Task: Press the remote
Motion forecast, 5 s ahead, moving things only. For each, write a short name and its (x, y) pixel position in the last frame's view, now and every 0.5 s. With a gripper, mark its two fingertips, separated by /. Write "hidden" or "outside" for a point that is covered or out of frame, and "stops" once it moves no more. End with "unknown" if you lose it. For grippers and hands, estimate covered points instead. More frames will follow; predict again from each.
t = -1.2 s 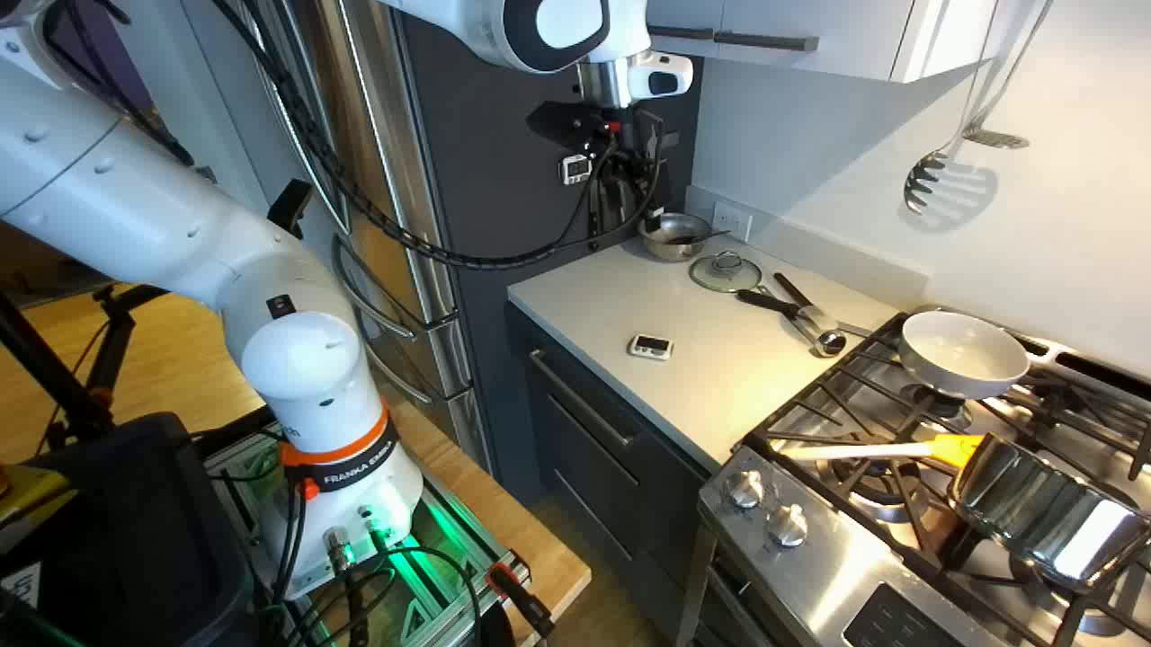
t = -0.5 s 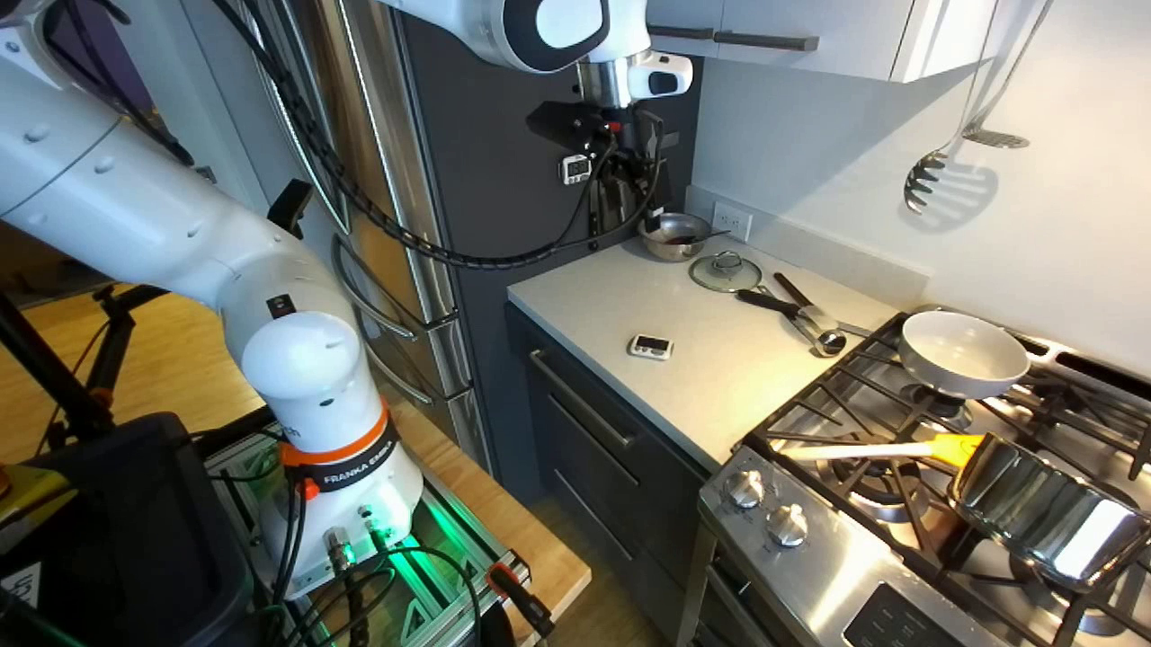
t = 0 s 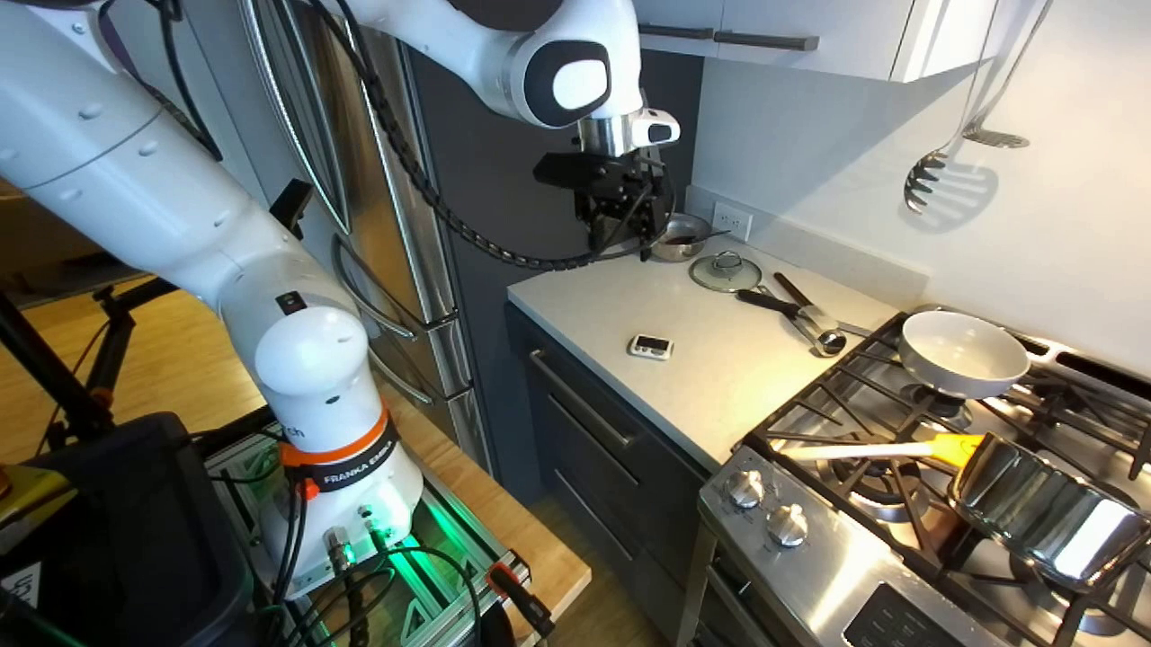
gripper: (646, 259)/(601, 247) (657, 298)/(612, 288) (659, 293)/(613, 284) (663, 311)/(616, 305) (655, 321)/(621, 316) (642, 330)/(635, 329) (640, 338)/(640, 338) (643, 345)/(643, 345) stops

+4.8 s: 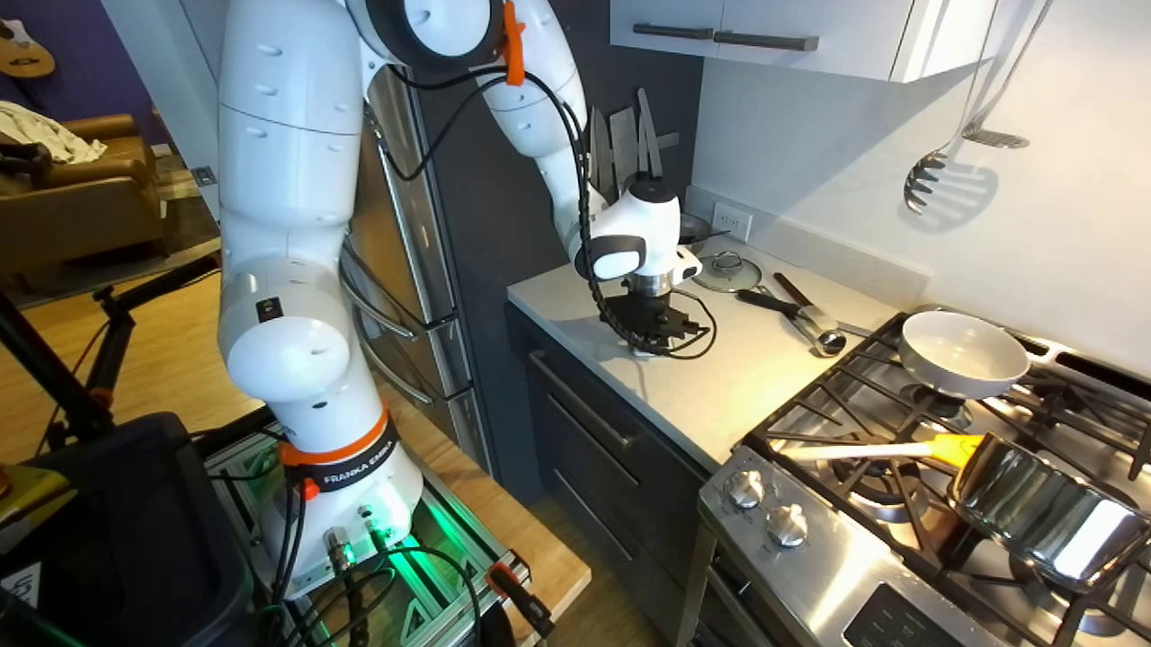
gripper: (648, 349)/(647, 349) (653, 344)/(652, 344) (653, 342)/(653, 342) (650, 346)/(650, 346) (647, 351)/(647, 351) (648, 351)/(648, 351) (655, 339)/(655, 339) (676, 324)/(653, 322) (684, 310)/(638, 308) (677, 291)/(629, 293) (670, 278)/(622, 282)

